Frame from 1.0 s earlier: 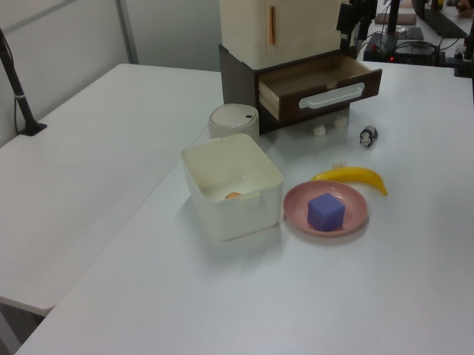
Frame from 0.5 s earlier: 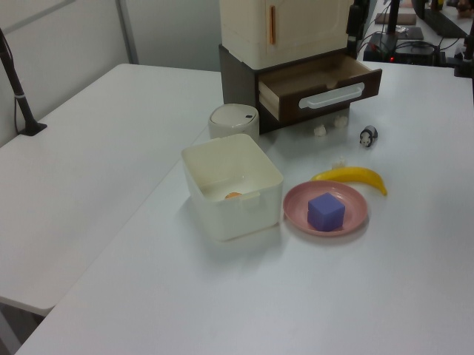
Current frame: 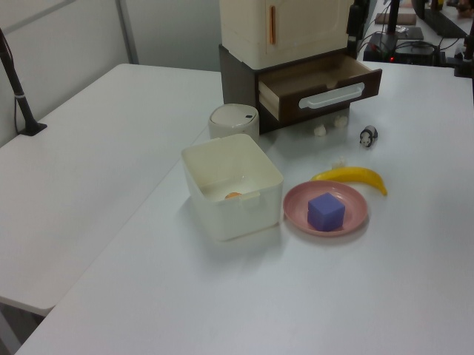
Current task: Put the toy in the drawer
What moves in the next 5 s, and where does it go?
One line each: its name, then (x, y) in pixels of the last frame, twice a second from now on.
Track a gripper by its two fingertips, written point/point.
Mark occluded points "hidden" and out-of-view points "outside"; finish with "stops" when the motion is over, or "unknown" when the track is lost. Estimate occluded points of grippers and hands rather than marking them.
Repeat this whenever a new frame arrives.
gripper: (357, 40)/(351, 51) (357, 40)/(351, 51) (373, 37)/(365, 46) (374, 41)/(355, 46) (375, 39)/(342, 37) (384, 79)/(352, 85) (388, 106)/(358, 115) (369, 128)/(340, 134) (374, 138)/(345, 143) (374, 141)/(353, 145) (367, 143)/(355, 146)

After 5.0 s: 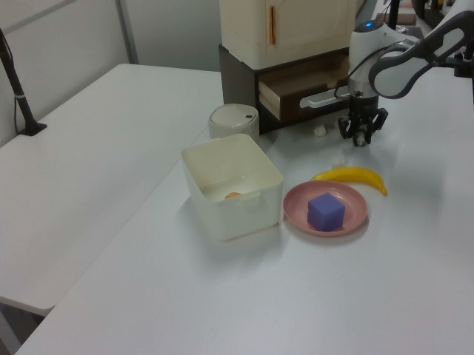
toy panda: (361, 136) (349, 145) (340, 120) (324, 72) (329, 43) (318, 64) (317, 86) stops
gripper: (368, 143)/(356, 146) (355, 151)/(343, 155) (345, 129)/(333, 132) (325, 80)/(311, 79) (332, 53)/(319, 49) (319, 78)/(307, 74) (332, 78)/(308, 72) (339, 61)/(311, 54) (372, 26)/(342, 25) (389, 9)/(366, 14) (376, 25)/(361, 36)

